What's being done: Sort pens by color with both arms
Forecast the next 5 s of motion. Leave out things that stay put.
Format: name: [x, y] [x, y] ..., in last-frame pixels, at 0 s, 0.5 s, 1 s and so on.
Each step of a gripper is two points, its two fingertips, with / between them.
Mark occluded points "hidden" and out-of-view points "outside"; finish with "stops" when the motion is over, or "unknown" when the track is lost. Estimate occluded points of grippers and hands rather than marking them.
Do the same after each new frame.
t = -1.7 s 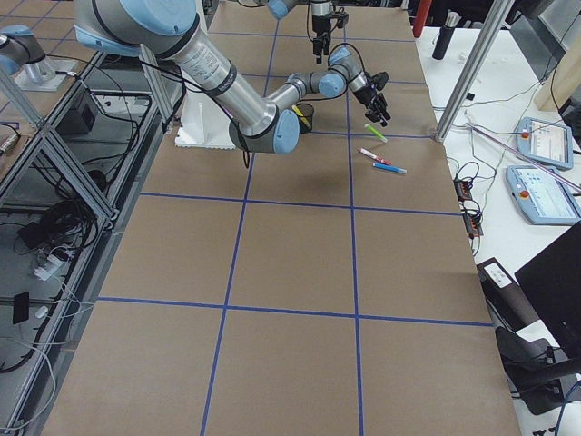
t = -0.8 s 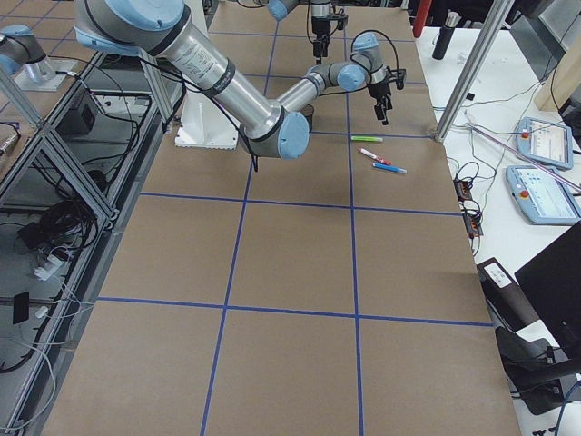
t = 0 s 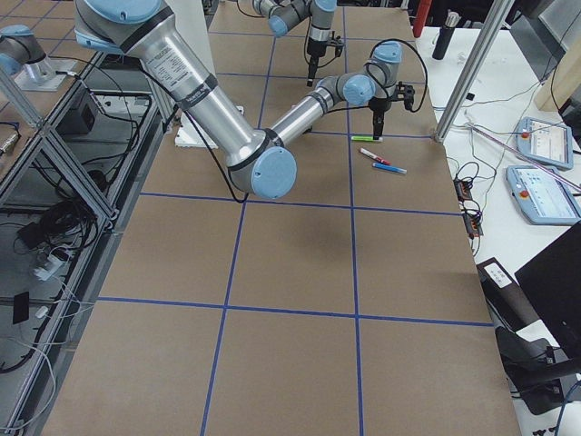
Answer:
robot's left gripper: [311, 76]/[309, 86] [304, 92]/[303, 102] [298, 101]/[297, 107] [295, 104]/[294, 109] [293, 106]/[292, 110] [293, 106]/[292, 110] [292, 106]/[292, 109] [293, 104]/[292, 107] [301, 90]/[300, 92] [311, 77]/[311, 78] [330, 87]/[330, 89]

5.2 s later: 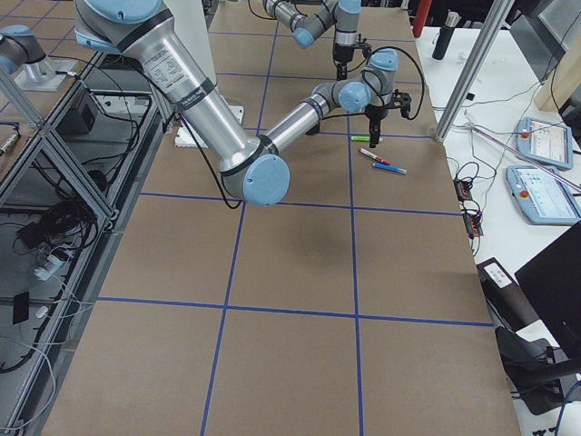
robot's left gripper: [339, 93]/[339, 94] [364, 113]/[364, 115] [370, 119]/[371, 121] [370, 115]/[372, 122] [367, 103]/[368, 112] [361, 59]/[359, 68] [366, 12]/[360, 21] outside outside outside outside
robot's right gripper: [371, 129]/[372, 147] [371, 129]/[371, 148] [371, 131]/[371, 149] [370, 131]/[371, 150] [369, 140]/[372, 158] [368, 174]/[375, 195] [354, 238]/[367, 263] [330, 280]/[340, 311] [319, 290]/[326, 323] stops

